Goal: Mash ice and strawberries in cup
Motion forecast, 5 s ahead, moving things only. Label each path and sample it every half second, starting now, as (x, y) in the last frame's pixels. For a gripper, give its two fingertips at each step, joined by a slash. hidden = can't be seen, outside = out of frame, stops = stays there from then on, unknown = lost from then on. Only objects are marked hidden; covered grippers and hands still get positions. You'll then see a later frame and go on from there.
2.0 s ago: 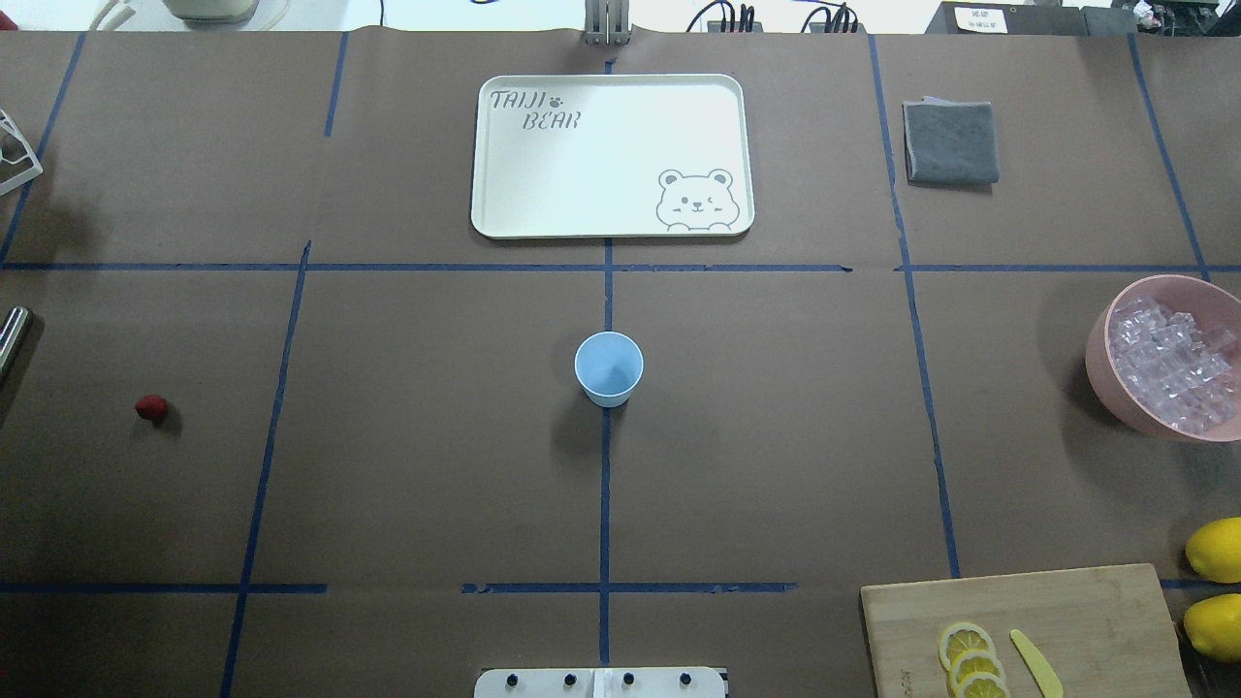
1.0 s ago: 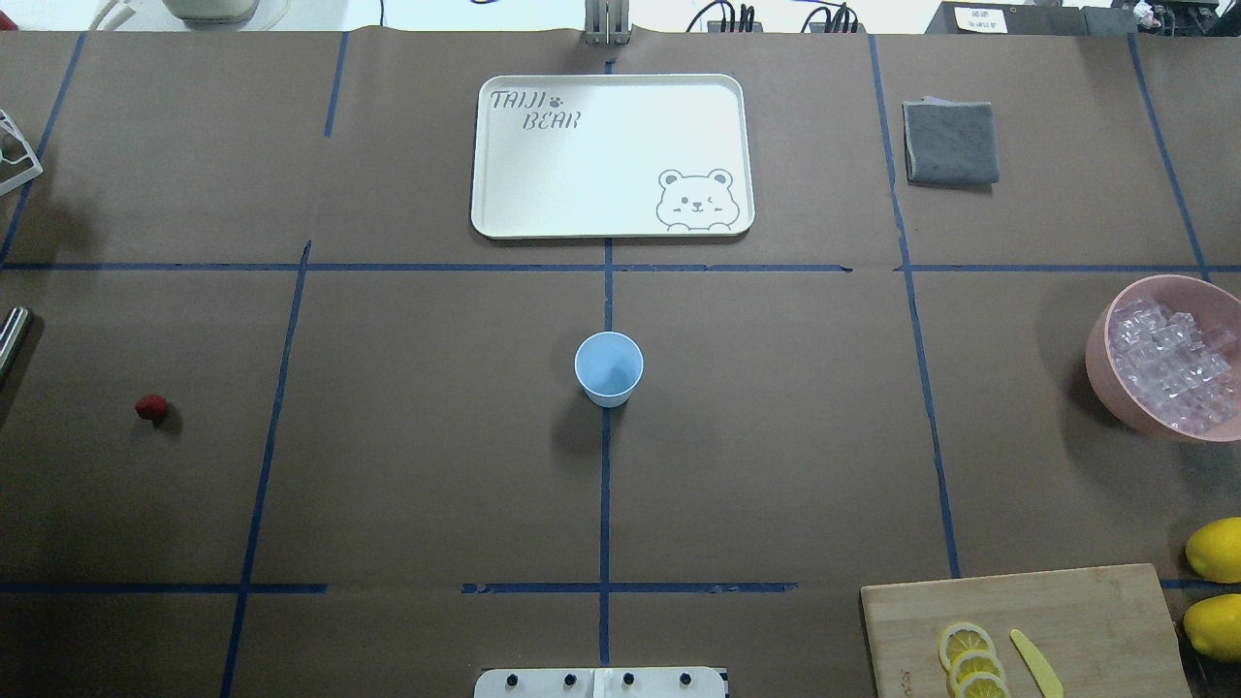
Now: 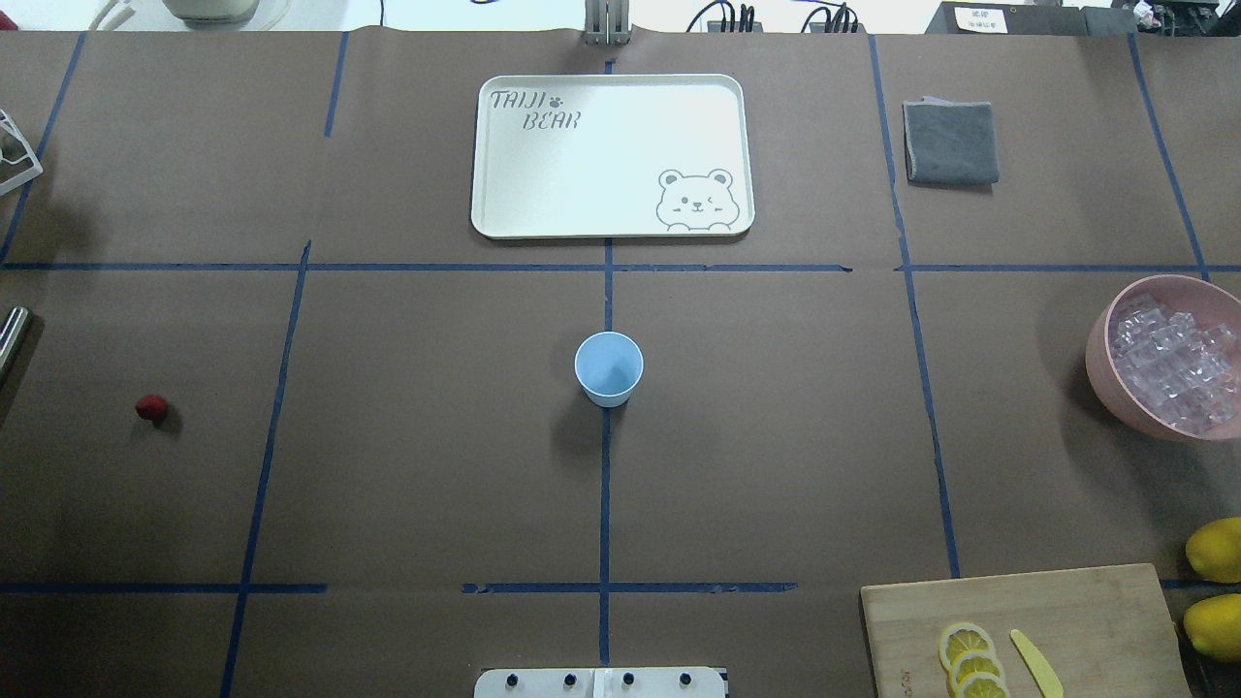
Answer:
clear ice cube: (1202, 376) (1202, 376) (1202, 376) (1202, 376) (1202, 376) (1202, 376) (1202, 376) (1202, 376) (1202, 376) (1202, 376) (1169, 349)
robot's right gripper: outside (1239, 315)/outside (1223, 342)/outside (1224, 354)/outside (1209, 365)/outside (1204, 369)/(1238, 351) (1204, 369)/(1234, 353) (1199, 375)/(1229, 359) (1197, 378)/(1227, 362) (1202, 378)/(1222, 366) (1229, 345)/outside

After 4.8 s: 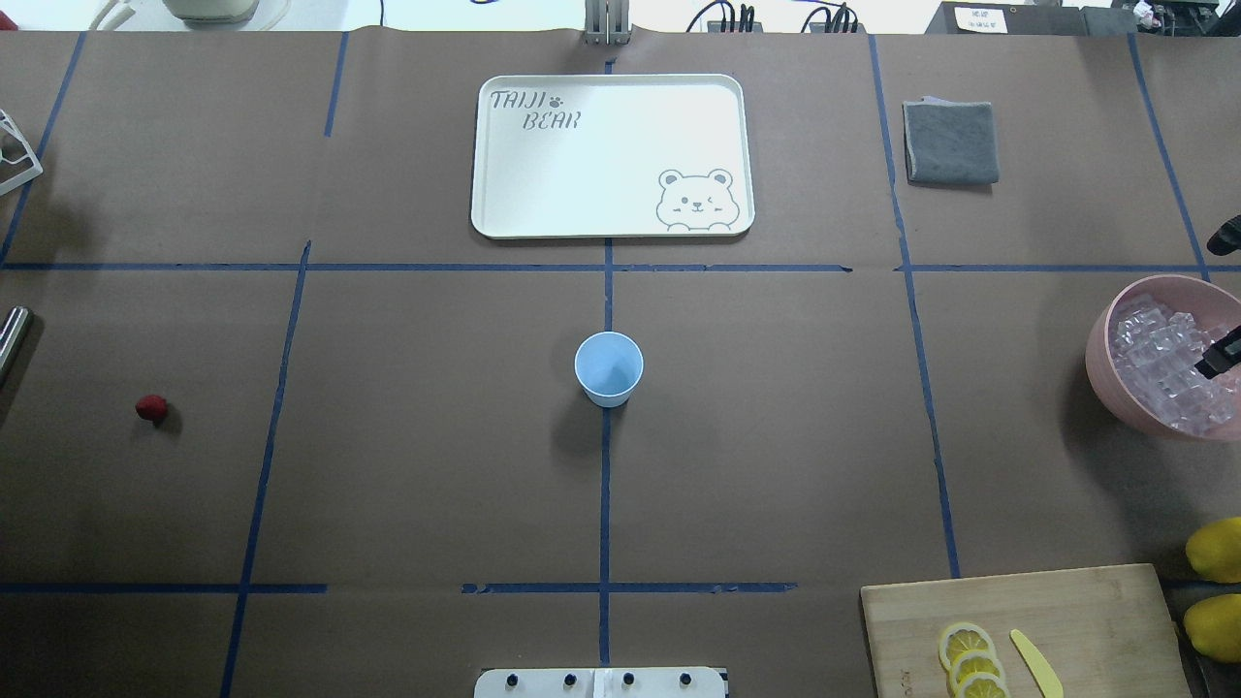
clear ice cube: (1202, 376) (1133, 319) (1064, 261) (915, 257) (689, 311) (602, 340) (598, 351) (597, 361) (609, 375) stops
robot's right gripper: (1205, 367)/(1219, 359) outside (1153, 233)/(1172, 228) (884, 264)/(905, 263) (660, 319)/(681, 320) (591, 343)/(610, 345) (590, 358)/(609, 360) (590, 359)/(609, 361) (587, 358)/(616, 361) (569, 347)/(639, 353) (650, 308)/(737, 314)

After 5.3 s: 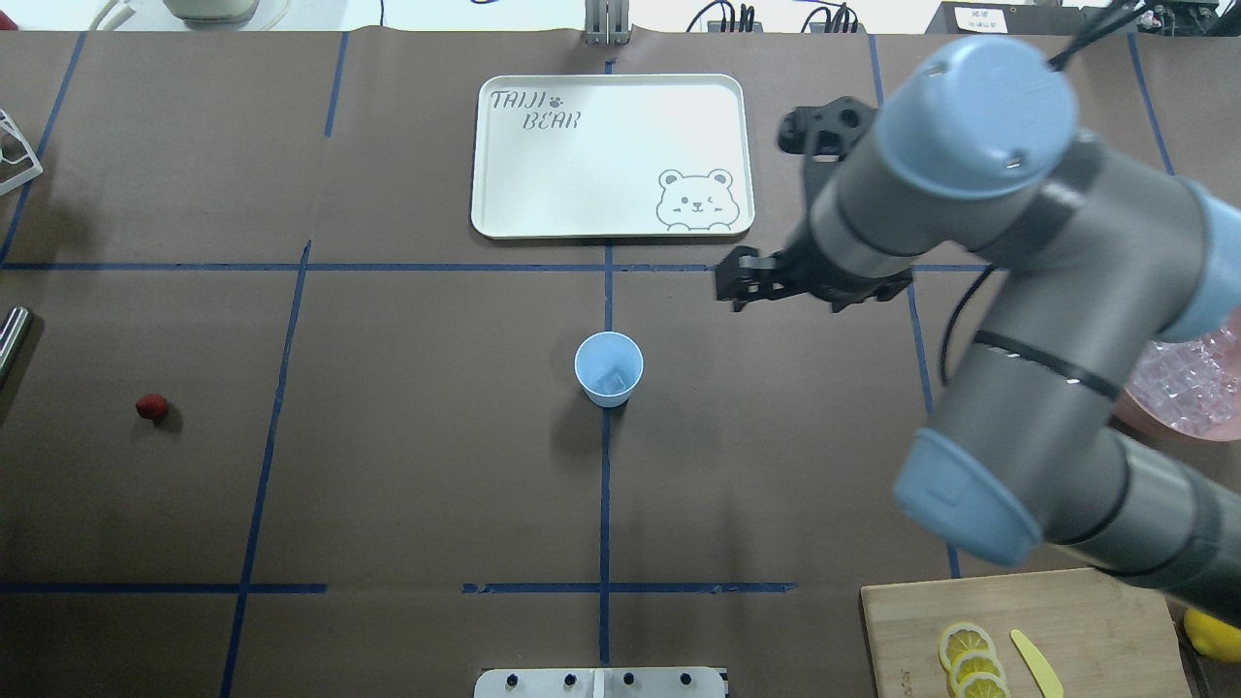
robot's right gripper: (763, 298)/(852, 298) (951, 287)/(1039, 280) (1101, 310)/(1184, 288) (1153, 347)/(1225, 317) (1159, 367)/(1224, 342) (1166, 376)/(1218, 355) (1157, 392)/(1200, 372) (1155, 402)/(1194, 383) stops

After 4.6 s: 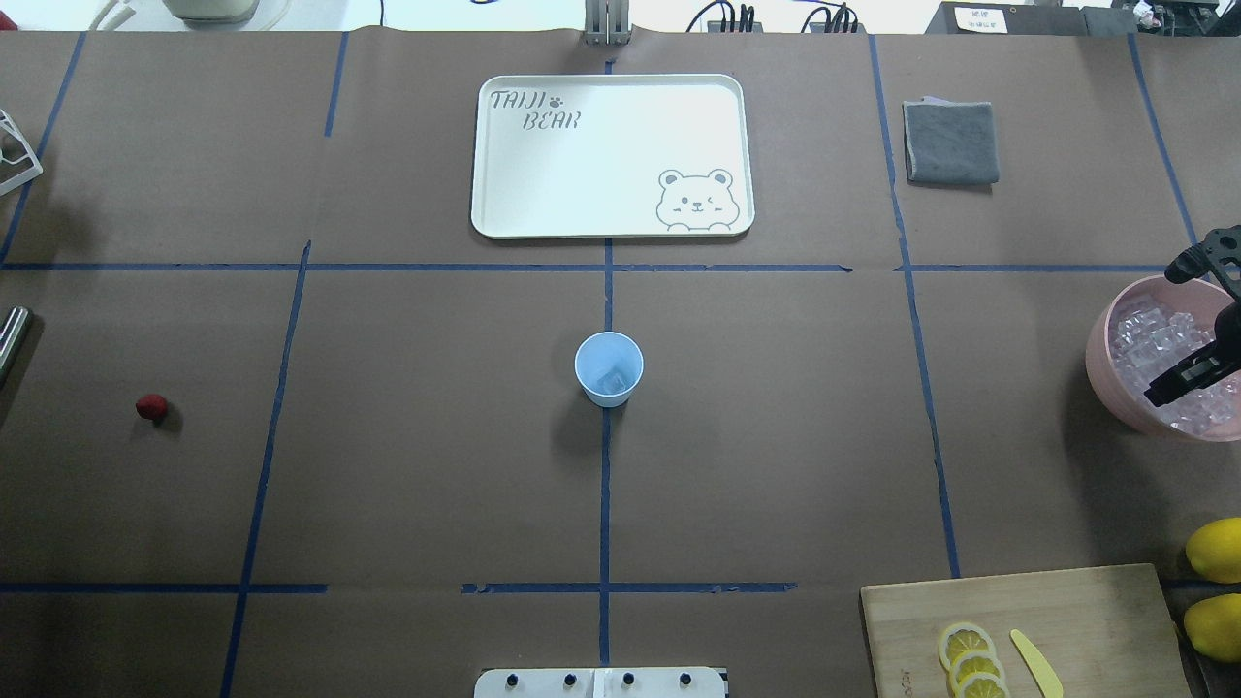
clear ice cube: (1169, 390) (1170, 390) (1171, 390) (1165, 356) (1143, 313) (955, 269) (806, 303) (658, 340) (610, 357) (609, 364) (607, 366)
robot's right gripper: (1151, 398)/(1186, 380) (1156, 399)/(1188, 382) (1169, 389)/(1184, 381) (1185, 362)/(1200, 355) (1130, 291)/(1146, 286) (943, 266)/(961, 264) (727, 323)/(747, 323) (618, 350)/(638, 350) (600, 354)/(619, 354) stops

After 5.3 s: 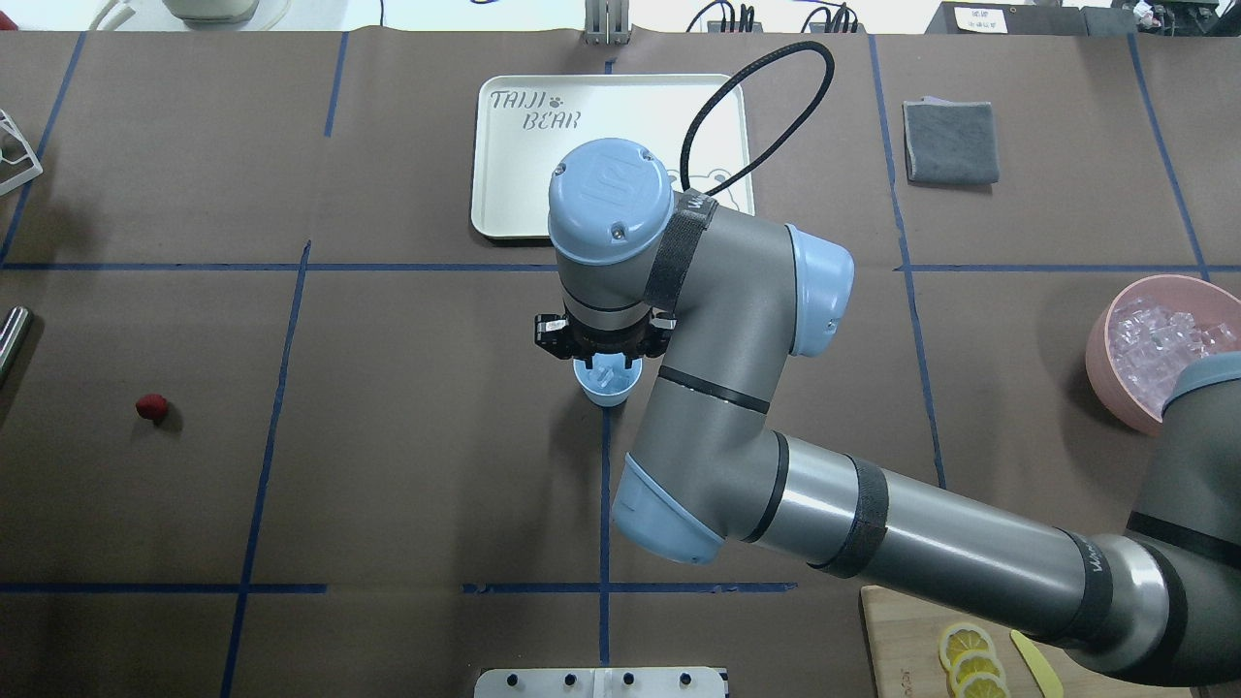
robot's right gripper: (591, 359)/(625, 358) (573, 354)/(643, 353) (587, 326)/(672, 328) (762, 291)/(852, 288) (978, 277)/(1065, 262) (1136, 284)/(1215, 268) (1158, 300)/(1231, 287) (1145, 322)/(1215, 308) (1134, 335)/(1200, 320) (1139, 341)/(1192, 329) (1141, 343)/(1185, 333)

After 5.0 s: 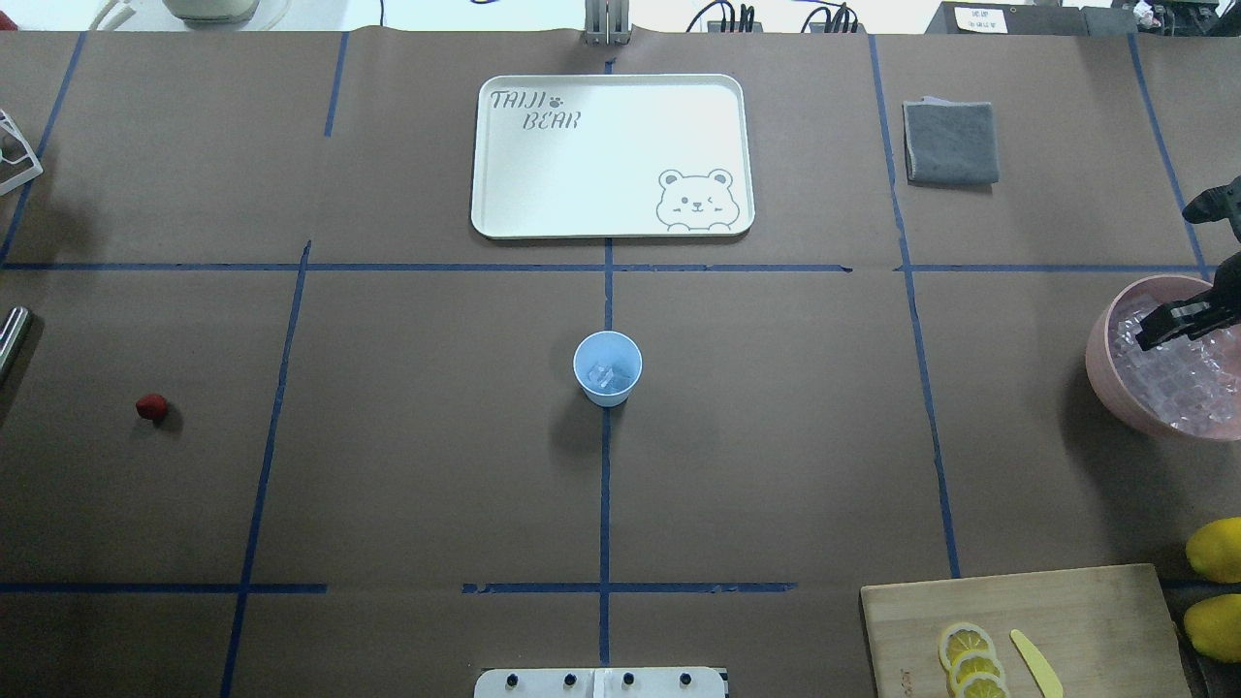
clear ice cube: (1156, 345) (1158, 345) (1160, 339) (1161, 320) (1052, 266) (858, 283) (664, 320) (607, 349) (604, 353) (605, 359) (609, 370)
robot's right gripper: (1142, 343)/(1185, 333) (1144, 344)/(1182, 335) (1153, 341)/(1170, 337) (1154, 317)/(1171, 313) (1061, 258)/(1080, 254) (837, 278)/(857, 276) (650, 324)/(670, 324) (599, 348)/(618, 348) (594, 352)/(613, 352) stops

